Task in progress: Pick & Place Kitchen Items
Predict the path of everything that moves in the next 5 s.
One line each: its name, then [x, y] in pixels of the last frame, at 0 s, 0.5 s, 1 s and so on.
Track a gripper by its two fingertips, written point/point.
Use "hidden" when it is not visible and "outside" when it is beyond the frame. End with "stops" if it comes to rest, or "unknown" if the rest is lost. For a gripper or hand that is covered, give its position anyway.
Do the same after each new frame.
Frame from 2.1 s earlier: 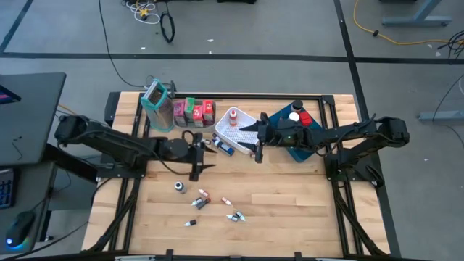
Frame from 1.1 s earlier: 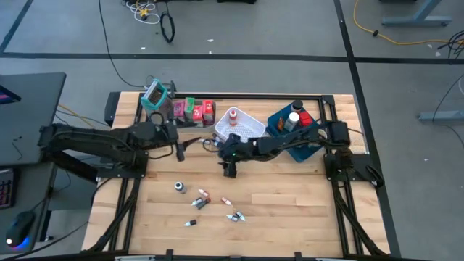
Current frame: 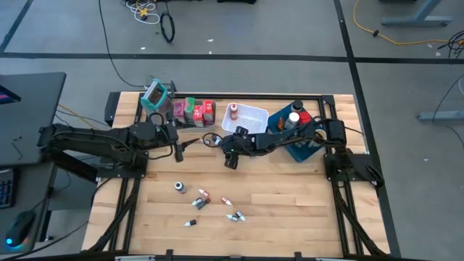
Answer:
blue bottle with white cap: [223, 145] [224, 144] [229, 137] [236, 129] [241, 123] [242, 129] [242, 136] [238, 125] [233, 115] [233, 112] [230, 115]
robot's left gripper: [196, 126]/[199, 138] [196, 126]/[199, 138] [197, 126]/[199, 139] [203, 136]/[204, 149] [216, 134]/[218, 147] [235, 129]/[236, 142] [240, 128]/[240, 142] [240, 129]/[240, 136] [234, 110]/[237, 115] [234, 108]/[237, 112] [230, 111]/[233, 115]
robot's right gripper: [225, 152]/[229, 142] [227, 151]/[230, 142] [228, 151]/[229, 145] [231, 136]/[233, 130] [247, 131]/[250, 124] [246, 142]/[247, 134] [246, 143]/[246, 134] [246, 142]/[246, 134] [248, 127]/[253, 116] [251, 122]/[259, 111] [251, 123]/[259, 111]

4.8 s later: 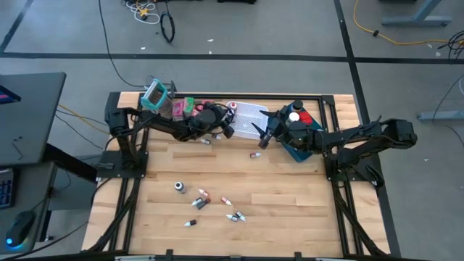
teal tray of spice jars: [297, 133] [297, 133] [297, 133] [297, 133] [297, 132] [296, 124] stops
robot's left gripper: [230, 111]/[233, 115] [229, 111]/[234, 116] [228, 109]/[233, 115] [224, 105]/[229, 111] [222, 109]/[227, 116] stops
robot's right gripper: [252, 123]/[259, 111] [251, 124]/[259, 112] [250, 129]/[256, 117] [260, 148]/[265, 138] [276, 161]/[282, 155] [287, 146]/[295, 141] [273, 136]/[280, 130] [262, 140]/[269, 134] [263, 141]/[270, 138] [263, 139]/[270, 136] [259, 135]/[266, 132]

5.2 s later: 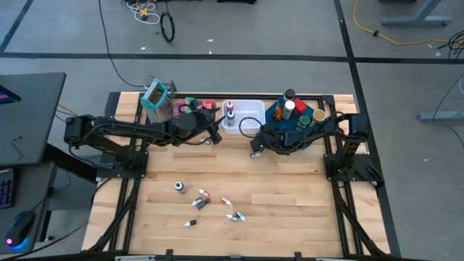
black bottle with white cap: [180, 188] [180, 188] [180, 188] [180, 188] [180, 188] [180, 188] [180, 188] [180, 188] [180, 188] [181, 186] [194, 162]
robot's left gripper: [220, 109]/[225, 116] [220, 109]/[225, 116] [222, 112]/[227, 119] [226, 119]/[230, 127] [214, 132]/[216, 141] [203, 163]/[201, 172] [189, 180]/[188, 190] [184, 179]/[183, 190] [180, 180]/[180, 190] [181, 181]/[180, 188] [210, 138]/[212, 144]
robot's right gripper: [260, 134]/[266, 131] [262, 138]/[264, 136] [273, 128]/[275, 126] [246, 119]/[249, 117] [248, 116]/[253, 111] [242, 117]/[248, 109] [239, 112]/[245, 104] stops

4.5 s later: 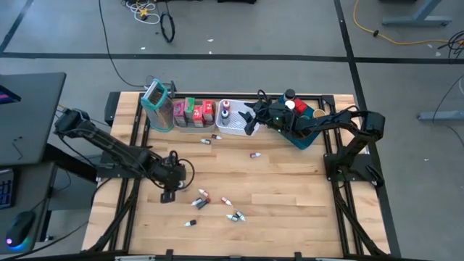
black bottle with white cap: [181, 186] [194, 162] [208, 138] [217, 123] [218, 121] [218, 120] [221, 121] [226, 123] [236, 122] stops
robot's left gripper: [181, 181]/[180, 188] [210, 138]/[212, 144] [220, 120]/[223, 126] [216, 117]/[219, 124] [217, 115]/[220, 123] [217, 115]/[220, 123] [216, 114]/[219, 121] [214, 112]/[218, 121] [214, 110]/[218, 120] [203, 95]/[209, 106] [200, 93]/[206, 104]
robot's right gripper: [238, 112]/[244, 104] [237, 114]/[242, 105] [238, 114]/[243, 106] [238, 114]/[243, 106] [237, 119]/[241, 110] [230, 124]/[231, 119] [229, 123]/[231, 118] [229, 123]/[231, 118] [239, 118]/[241, 112] [246, 114]/[246, 105] [248, 121]/[247, 113]

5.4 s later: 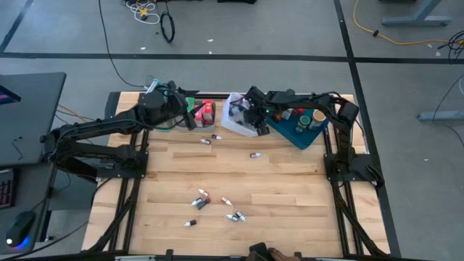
blue bottle with white cap: [233, 110] [245, 114] stops
red bottle with white cap: [236, 104] [244, 107] [236, 112] stops
robot's left gripper: [199, 91]/[205, 103] [198, 92]/[205, 103] [198, 94]/[204, 105] [198, 94]/[205, 105] [198, 97]/[204, 108] [198, 97]/[204, 108] [198, 97]/[204, 108] [197, 97]/[204, 108] [203, 105]/[207, 116] [204, 113]/[207, 124] [205, 110]/[208, 122]
robot's right gripper: [252, 126]/[251, 120] [250, 123]/[249, 118] [254, 119]/[252, 113] [261, 102]/[258, 98] [262, 104]/[257, 102] [264, 114]/[259, 112] [255, 123]/[249, 121] [253, 128]/[249, 123] [250, 140]/[249, 132] [252, 165]/[251, 156] [252, 160]/[252, 151]

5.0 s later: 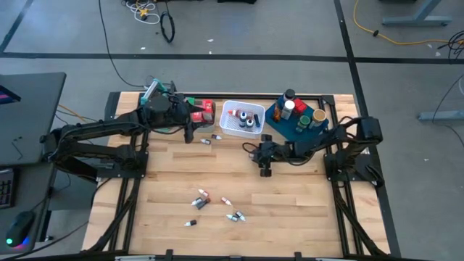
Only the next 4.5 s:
robot's left gripper: [205, 110]/[208, 122] [205, 110]/[208, 121] [205, 111]/[207, 123] [204, 112]/[207, 124] [204, 113]/[207, 124] [207, 135]/[208, 144] [205, 137]/[207, 145] [206, 138]/[208, 146] [206, 139]/[207, 142] [218, 134]/[219, 137]
robot's right gripper: [252, 160]/[252, 151] [250, 158]/[250, 155] [240, 119]/[242, 115] [246, 108]/[249, 105] [243, 108]/[248, 102] [236, 112]/[241, 103] stops

